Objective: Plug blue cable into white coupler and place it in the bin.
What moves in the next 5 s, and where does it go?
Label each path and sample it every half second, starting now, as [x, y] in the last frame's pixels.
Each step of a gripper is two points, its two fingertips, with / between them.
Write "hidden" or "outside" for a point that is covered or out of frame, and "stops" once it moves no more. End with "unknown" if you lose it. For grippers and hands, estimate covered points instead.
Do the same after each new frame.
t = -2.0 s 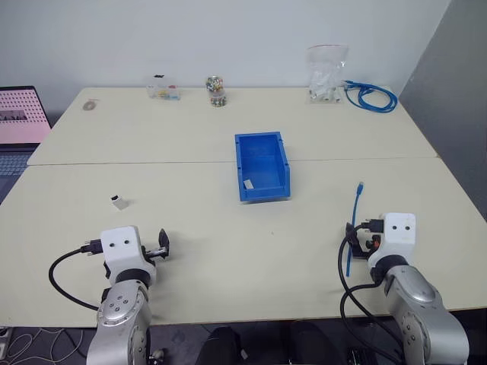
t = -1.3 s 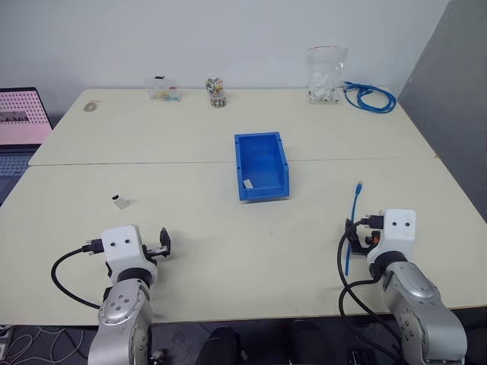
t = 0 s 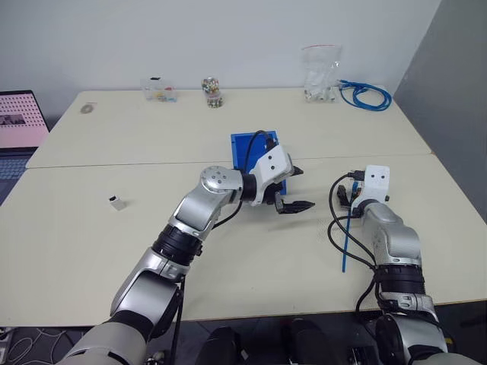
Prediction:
short blue network cable: [352, 227] [347, 224] [351, 221] [317, 224] [303, 232] [288, 240] [285, 244] [283, 251] [291, 212] [325, 216] [326, 215]
left gripper: [304, 172]/[315, 204] [301, 169]/[314, 200] [271, 204]/[285, 236] [227, 250]/[242, 283] [230, 237]/[239, 270] [232, 225]/[237, 256] [241, 231]/[242, 256] [237, 250]/[237, 257] [253, 230]/[255, 233] [274, 240]/[275, 243] [273, 242]/[275, 244]
right gripper: [341, 186]/[377, 188] [354, 186]/[360, 187] [325, 199]/[329, 197] [281, 225]/[286, 215] [284, 238]/[295, 219] [286, 251]/[304, 223] [289, 252]/[311, 225] [288, 253]/[310, 227] [290, 248]/[310, 233] [275, 240]/[274, 234] [271, 237]/[270, 234]

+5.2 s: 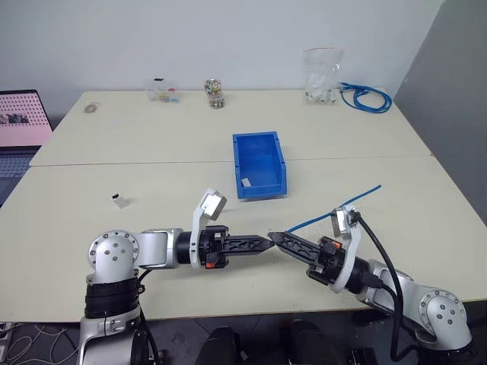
short blue network cable: [326, 215] [327, 206] [328, 196] [324, 184] [324, 182] [328, 184] [332, 184] [331, 178] [326, 173] [315, 178] [304, 184]
white coupler: [119, 202] [119, 202] [119, 202] hidden hidden hidden hidden [250, 246] [261, 240] [267, 239] [265, 245]
left gripper: [273, 243]/[275, 245] [259, 242]/[267, 254] [206, 235]/[233, 248] [114, 212]/[157, 206] [105, 204]/[142, 194] [106, 203]/[136, 191] [112, 202]/[128, 193] [196, 224]/[204, 229] [262, 233]/[267, 246] [269, 233]/[273, 246] [267, 238]/[272, 251]
right gripper: [269, 236]/[268, 233] [273, 229]/[272, 225] [277, 220]/[276, 216] [275, 212]/[273, 209] [275, 211]/[274, 207] [279, 211]/[277, 207] [281, 210]/[279, 206] [277, 221]/[278, 216] [272, 229]/[275, 222] [266, 233]/[268, 226] [261, 240]/[262, 233]

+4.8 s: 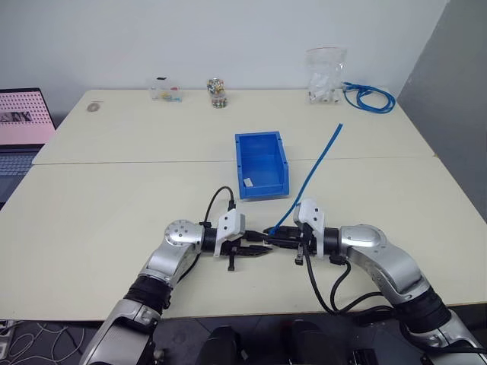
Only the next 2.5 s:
short blue network cable: [306, 183] [301, 186] [285, 190] [301, 147] [323, 93] [285, 120]
white coupler: [266, 243] [264, 247] [261, 249] [262, 213] [263, 168] [254, 176]
left gripper: [268, 236]/[272, 249] [266, 240]/[271, 253] [263, 242]/[269, 255] [248, 219]/[262, 235] [229, 189]/[254, 211] [213, 190]/[246, 202]
right gripper: [262, 238]/[263, 230] [259, 243]/[261, 236] [257, 246]/[259, 239] [260, 206]/[262, 200] [263, 156]/[266, 151] [261, 147]/[264, 143]

